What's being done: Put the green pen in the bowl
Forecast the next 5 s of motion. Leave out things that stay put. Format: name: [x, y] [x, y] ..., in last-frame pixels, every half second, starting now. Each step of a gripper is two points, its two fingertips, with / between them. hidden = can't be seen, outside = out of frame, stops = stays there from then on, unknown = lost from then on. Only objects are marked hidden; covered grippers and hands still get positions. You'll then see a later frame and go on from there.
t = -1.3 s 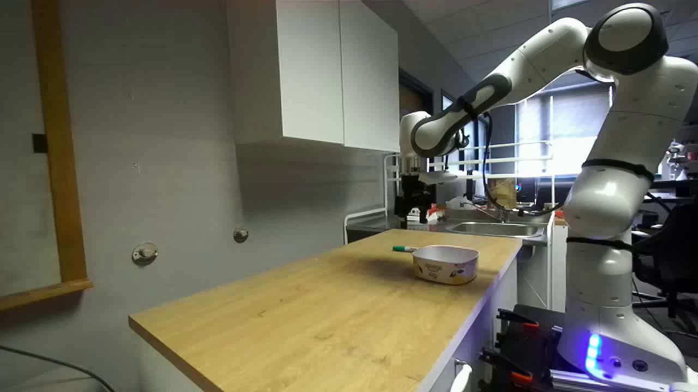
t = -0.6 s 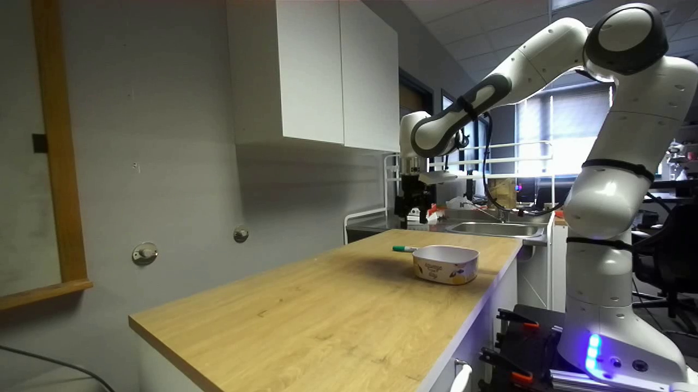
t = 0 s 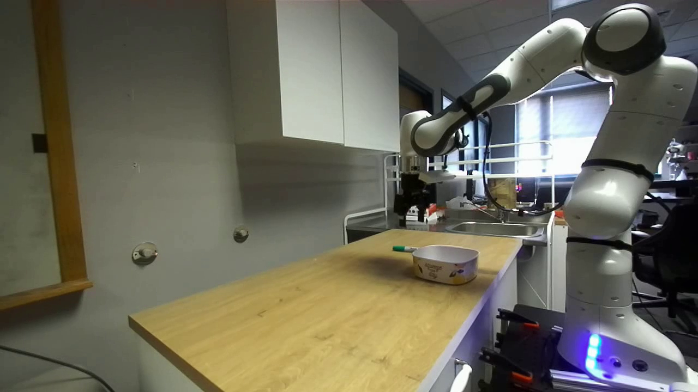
green-capped pen: [407, 249] [407, 249] [407, 249] [407, 249] [407, 249] [408, 249] [409, 248] [403, 236] [401, 224] [406, 211] [412, 221]
gripper: [420, 221]/[403, 226] [418, 215]/[405, 219] [420, 223]/[410, 226] [413, 235]/[404, 237] [409, 242]/[401, 245] [413, 247]/[406, 250] [412, 247]/[410, 248] [408, 241]/[406, 242] [397, 220]/[393, 221] [407, 206]/[403, 206] [413, 217]/[408, 218]

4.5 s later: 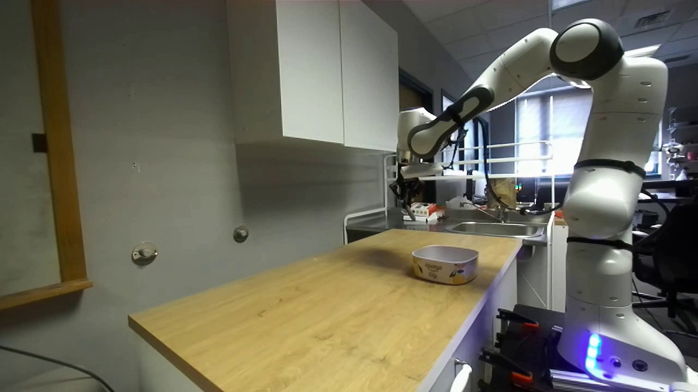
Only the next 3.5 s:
green-capped pen: [407, 210] [413, 222] [419, 233] hidden hidden hidden hidden hidden
gripper: [408, 206]/[404, 207] [413, 218]/[408, 219] [418, 231]/[413, 232] [430, 244]/[425, 245] [445, 257]/[434, 260] [450, 254]/[422, 259] [449, 248]/[419, 252] [440, 234]/[411, 234]

